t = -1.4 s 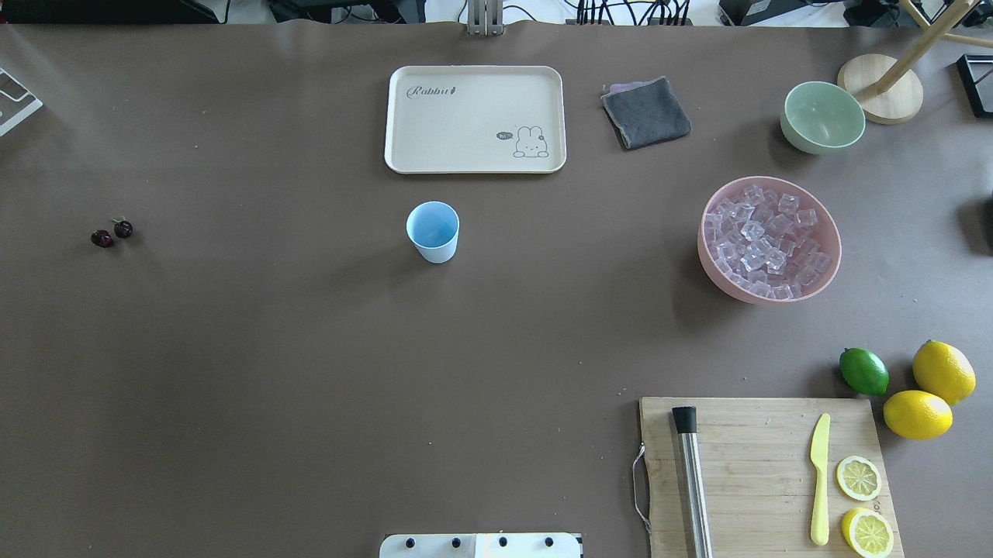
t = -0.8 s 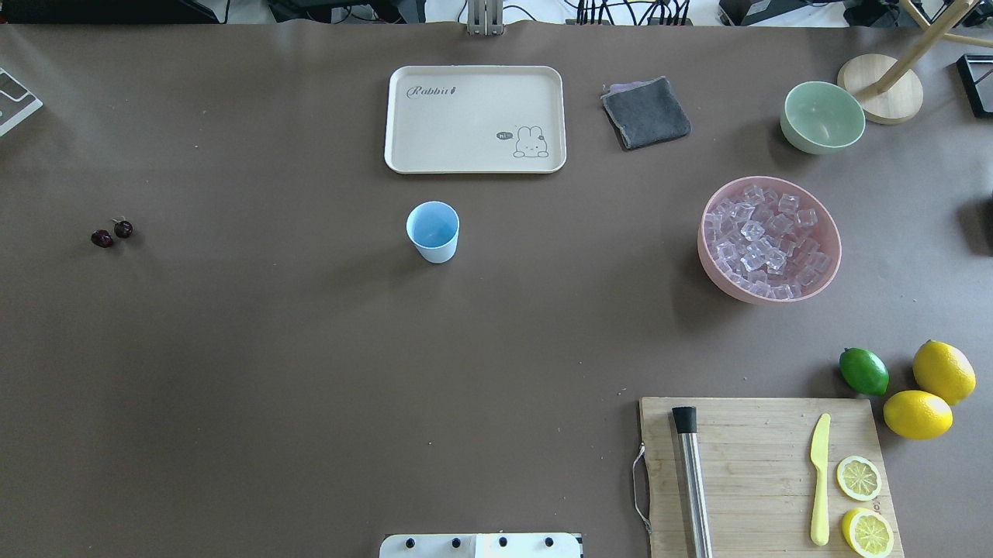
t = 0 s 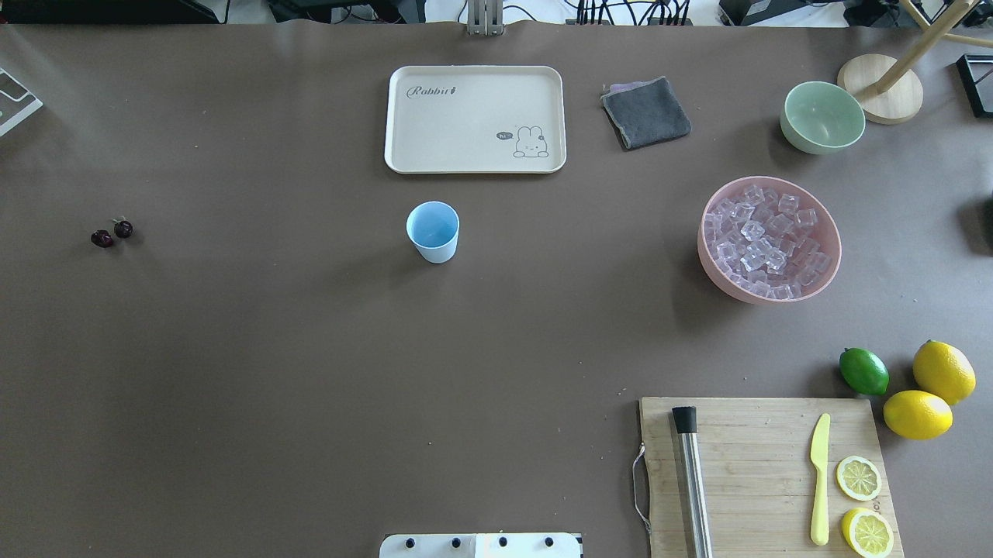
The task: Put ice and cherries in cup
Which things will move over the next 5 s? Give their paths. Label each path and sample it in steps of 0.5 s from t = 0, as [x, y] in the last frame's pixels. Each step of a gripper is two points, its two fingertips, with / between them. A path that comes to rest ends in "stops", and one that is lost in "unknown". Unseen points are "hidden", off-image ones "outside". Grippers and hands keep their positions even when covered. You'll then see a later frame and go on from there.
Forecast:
clear ice cube: [774, 259] [774, 259] [774, 259] [774, 259] [774, 259] [774, 259] [774, 259] [774, 259] [774, 260] [775, 249] [776, 238]
robot's right gripper: outside outside [945, 125]/outside [843, 146]/[903, 145] [781, 200]/[838, 194] [758, 238]/[803, 229] [749, 251]/[785, 242] [754, 252]/[790, 243] [757, 255]/[791, 247] [761, 254]/[774, 251] [763, 235]/[777, 232]

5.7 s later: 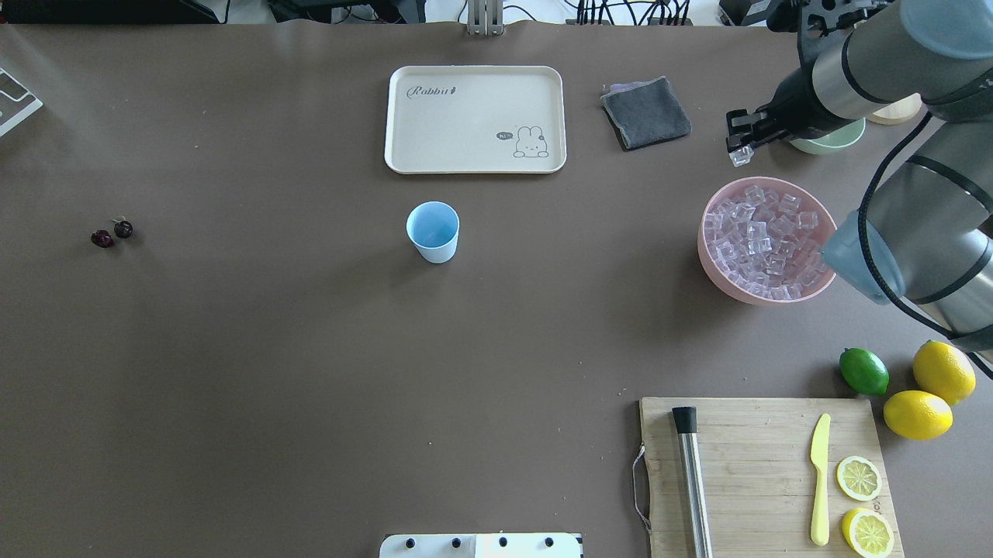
clear ice cube: [742, 155] [643, 168] [544, 196] [468, 203] [436, 204] [427, 217] [431, 242] stops
robot's right gripper: [730, 147]/[745, 146] [620, 141]/[636, 142] [533, 182]/[548, 182] [462, 189]/[476, 189] [428, 186]/[442, 186] [418, 198]/[438, 198] [437, 192]/[494, 190] [594, 145]/[653, 144] [727, 153]/[787, 149] [771, 173]/[823, 171] [760, 195]/[806, 196]

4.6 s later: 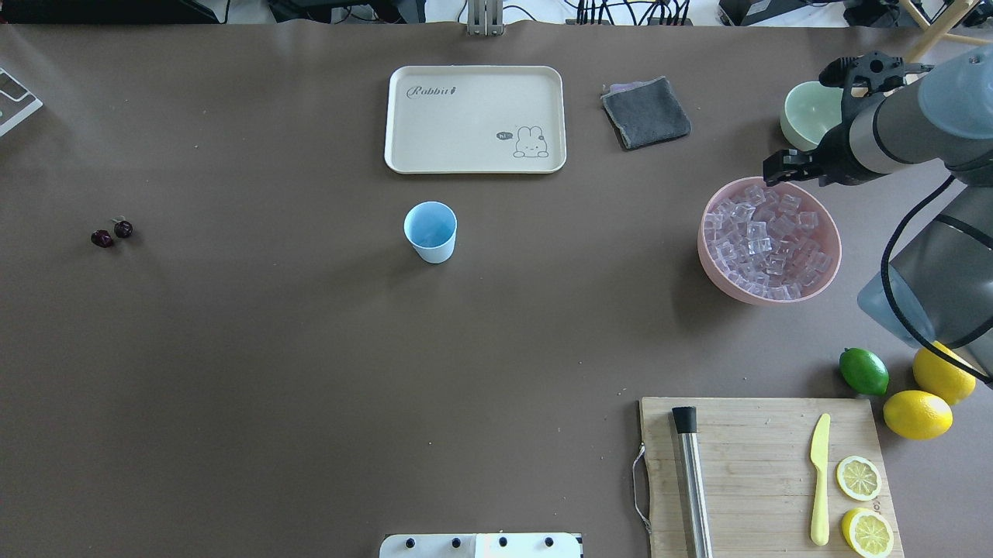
clear ice cube: [760, 245] [760, 245] [760, 245] [761, 247] [762, 249] [762, 241] [764, 193] [747, 150] [670, 135] hidden hidden
robot's right gripper: [770, 179]/[819, 178] [756, 206]/[802, 206] [749, 232]/[793, 231] [745, 248]/[787, 246] [750, 251]/[778, 250] [754, 243]/[770, 242] [766, 210]/[783, 210] [735, 148]/[753, 149] [616, 145]/[634, 146] [529, 169]/[546, 169] [465, 173]/[482, 173]

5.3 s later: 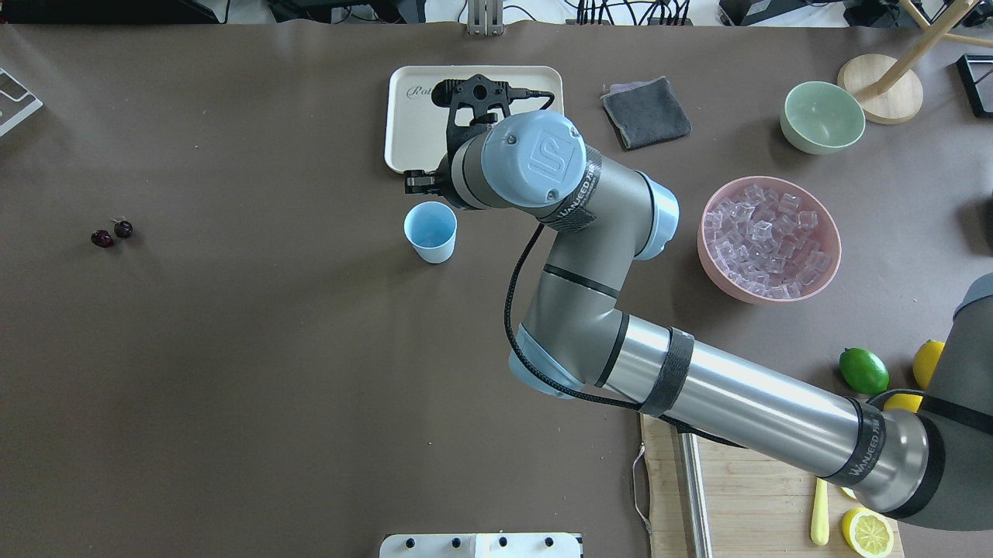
robot's right gripper: [434, 182]/[450, 182] [423, 205]/[439, 204] [413, 215]/[457, 211] [463, 175]/[521, 172] [601, 110]/[659, 107] [722, 136]/[783, 137] [775, 175]/[838, 184] [760, 201]/[821, 214] [756, 231]/[803, 240] [742, 250]/[786, 260] [743, 258]/[784, 266]

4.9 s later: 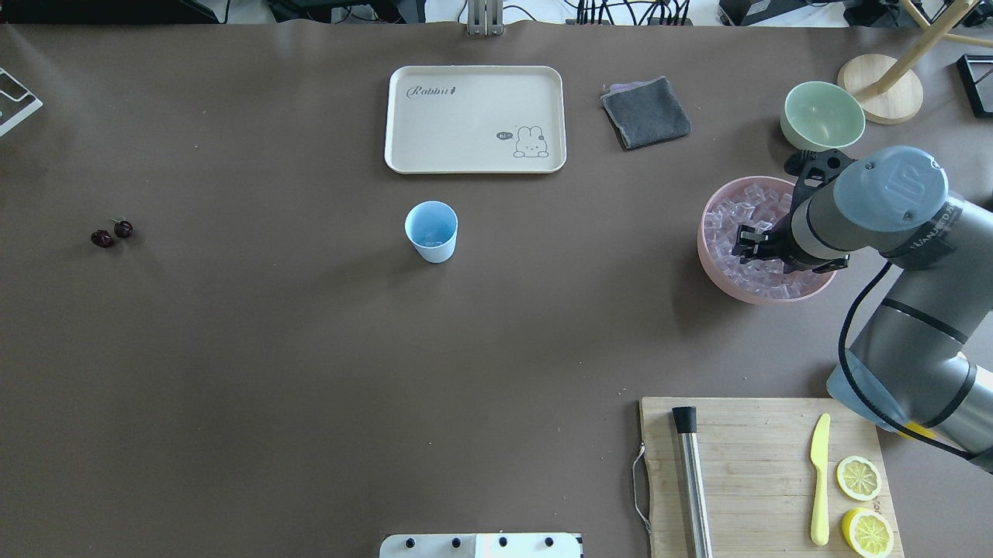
clear ice cube: [760, 265] [762, 267] [765, 266] [771, 239] [685, 161] [555, 155] hidden hidden hidden hidden [427, 237]
robot's left gripper: outside outside outside outside outside outside outside outside outside [6, 72]/[68, 83] [78, 89]/[134, 102]
robot's right gripper: [743, 257]/[784, 266] [748, 259]/[788, 268] [757, 261]/[777, 265] [761, 232]/[781, 237] [676, 151]/[696, 156] [542, 140]/[564, 143] [447, 168]/[468, 170] [425, 196]/[444, 196] [413, 209]/[447, 209] [469, 165]/[528, 168] [661, 91]/[717, 94]

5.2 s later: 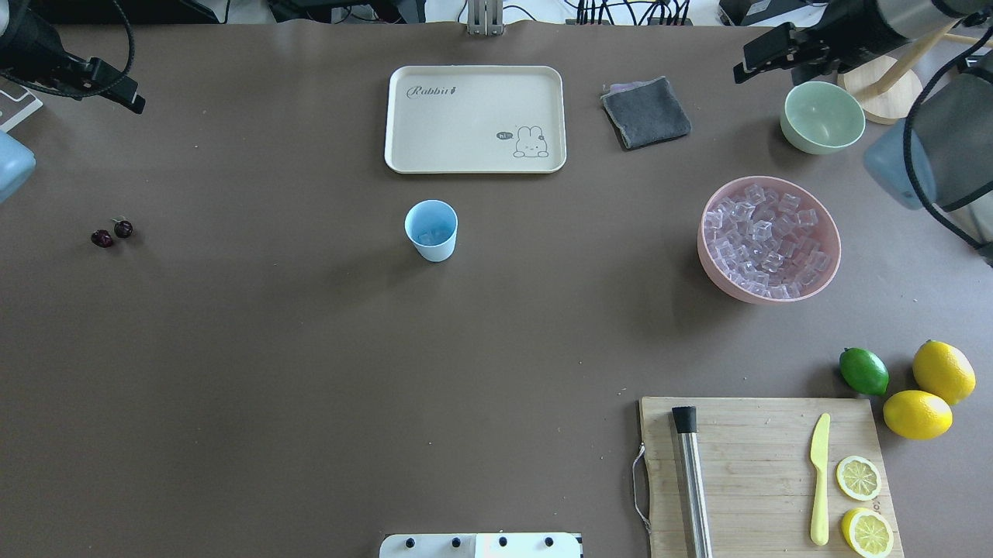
pair of dark cherries: [112, 234] [112, 234] [112, 234] [112, 234] [112, 234] [112, 234] [115, 233] [120, 231] [129, 226] [176, 175] [222, 125]
robot's left gripper: [83, 94]/[138, 107] [74, 109]/[129, 122] [65, 127]/[120, 138] [67, 138]/[119, 149] [91, 175]/[141, 182] [87, 212]/[135, 219] [107, 229]/[152, 236] [113, 232]/[148, 238] [131, 219]/[146, 221] [112, 186]/[125, 187] [189, 113]/[202, 112]
robot's right gripper: [732, 77]/[786, 79] [903, 88]/[956, 82] outside outside outside outside outside outside outside outside outside

